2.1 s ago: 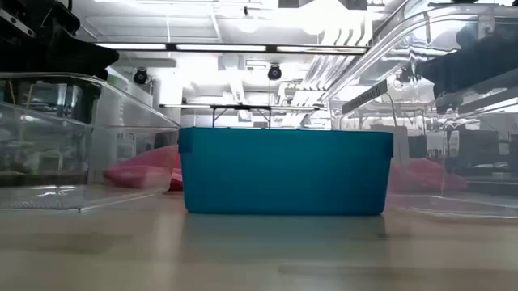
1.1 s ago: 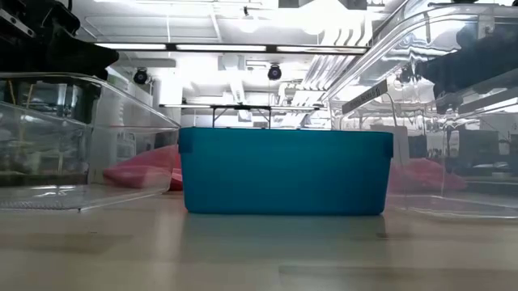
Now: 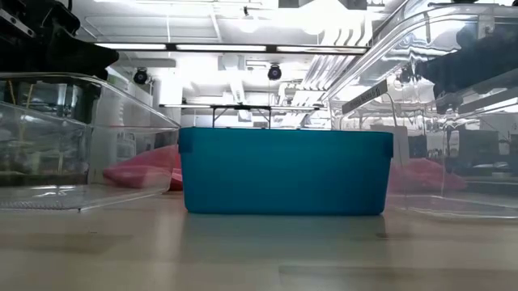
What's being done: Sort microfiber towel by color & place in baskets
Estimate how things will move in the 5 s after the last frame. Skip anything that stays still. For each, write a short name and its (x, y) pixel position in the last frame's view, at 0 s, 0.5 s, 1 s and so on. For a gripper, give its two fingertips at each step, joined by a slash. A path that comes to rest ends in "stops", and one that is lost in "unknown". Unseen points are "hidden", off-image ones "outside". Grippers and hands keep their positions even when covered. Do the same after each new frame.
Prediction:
robot's right gripper: (412, 73)/(412, 73) (412, 73)/(412, 73) (412, 73)/(412, 73) (412, 73)/(412, 73) (412, 73)/(412, 73) (412, 73)/(412, 73) (412, 73)/(412, 73) (405, 65)/(405, 65) (408, 4)/(408, 4) (386, 99)/(398, 103) (382, 161)/(406, 162)

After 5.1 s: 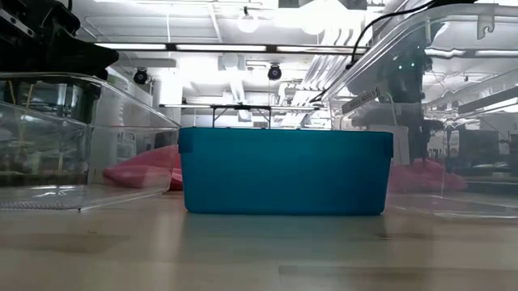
pink microfiber towel: (417, 176) (393, 148) (378, 132) hidden (340, 24) (418, 53) (444, 111) (442, 144) (457, 157) (468, 164) (468, 164)
robot's right gripper: (381, 166)/(406, 166) (386, 164)/(388, 164) outside outside outside outside (431, 5)/(431, 6) outside/(423, 19) outside (388, 8)/(376, 49) (260, 56)/(257, 72)

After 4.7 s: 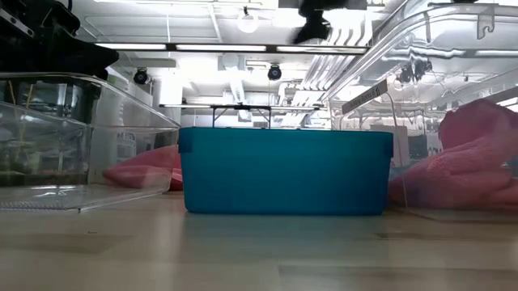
pink microfiber towel: (468, 164) (468, 164) (468, 164) (468, 164) (468, 164) (468, 164) (468, 164) (468, 164) (468, 167) (468, 173) (468, 175)
pink microfiber towel: (160, 170) (160, 170) (160, 170) (179, 151) (225, 105) (271, 59) (399, 12) (384, 49) (451, 77) (462, 87) (444, 101)
shallow clear plastic bin: (73, 144) (73, 144) (73, 144) (71, 143) (66, 142) (61, 141) stops
robot's right gripper: (290, 21)/(288, 45) (240, 67)/(245, 81) (188, 133)/(208, 146) (179, 179)/(202, 185) (188, 103)/(188, 104) outside outside outside outside (443, 5)/(443, 6) (457, 7)/(451, 35)

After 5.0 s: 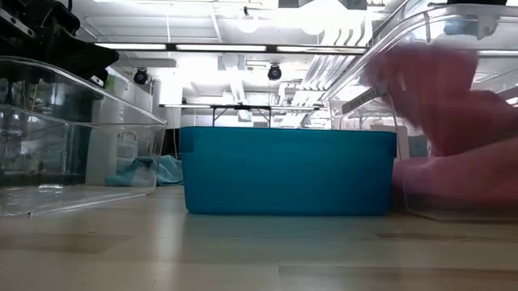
pink microfiber towel: (444, 101) (441, 118) stops
blue microfiber towel: hidden hidden hidden hidden hidden (380, 135) (296, 46) (285, 53) (259, 66) (297, 88) (297, 106)
robot's right gripper: (457, 7)/(451, 35) (389, 28)/(408, 44) (393, 122)/(422, 126) (389, 165)/(418, 168) (406, 179)/(413, 179) (354, 89)/(355, 90) (308, 3)/(308, 3) (294, 0)/(294, 0) outside (304, 41)/(304, 41) (286, 14)/(286, 14)

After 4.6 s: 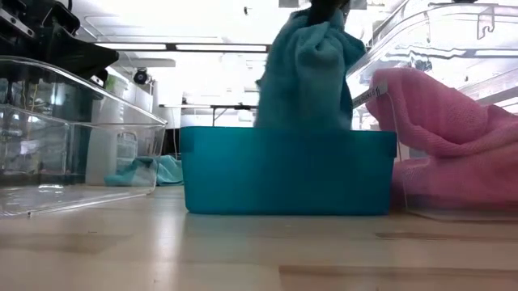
blue microfiber towel: (308, 93) (294, 109) (281, 126) hidden hidden hidden hidden hidden hidden hidden hidden
robot's left gripper: (118, 56)/(118, 56) (118, 56)/(118, 56) (118, 56)/(118, 56) (118, 56)/(118, 56) (118, 56)/(118, 56) (118, 56)/(118, 56) (118, 56)/(118, 56) (118, 56)/(118, 56) (123, 7)/(123, 7) (194, 42)/(195, 39) (176, 108)/(186, 108)
robot's right gripper: (312, 38)/(312, 38) (286, 30)/(286, 30) (267, 51)/(268, 52) (297, 54)/(294, 70) (228, 53)/(249, 72) (176, 119)/(195, 144) (174, 140)/(190, 165) (222, 76)/(242, 89) (365, 72)/(374, 76) (378, 71)/(389, 78) (378, 72)/(391, 80)

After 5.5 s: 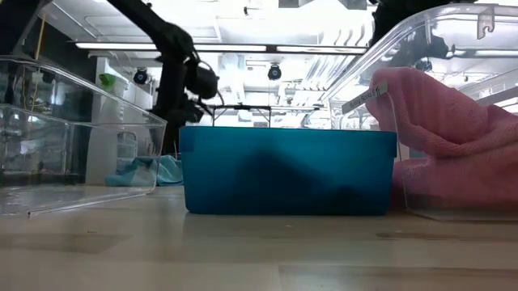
blue microfiber towel: (155, 172) (155, 172) (169, 159) (228, 98) (268, 83) (262, 99) (287, 121) (290, 116) (295, 123) stops
robot's left gripper: (157, 150)/(164, 153) (150, 169)/(156, 173) (175, 159)/(175, 159) (226, 39)/(226, 39) (267, 8)/(267, 8) (252, 60)/(252, 60) (271, 97)/(271, 97) (283, 82)/(279, 76) (274, 50)/(262, 38) (251, 9)/outside (231, 40)/(236, 17)
robot's right gripper: (365, 65)/(382, 76) (363, 63)/(380, 75) (364, 63)/(380, 75) (364, 64)/(378, 74) (365, 65)/(378, 75) (366, 65)/(378, 75) (364, 67)/(377, 77) (364, 68)/(377, 78) (364, 68)/(377, 78) (380, 38)/(391, 56) (499, 43)/(516, 61)

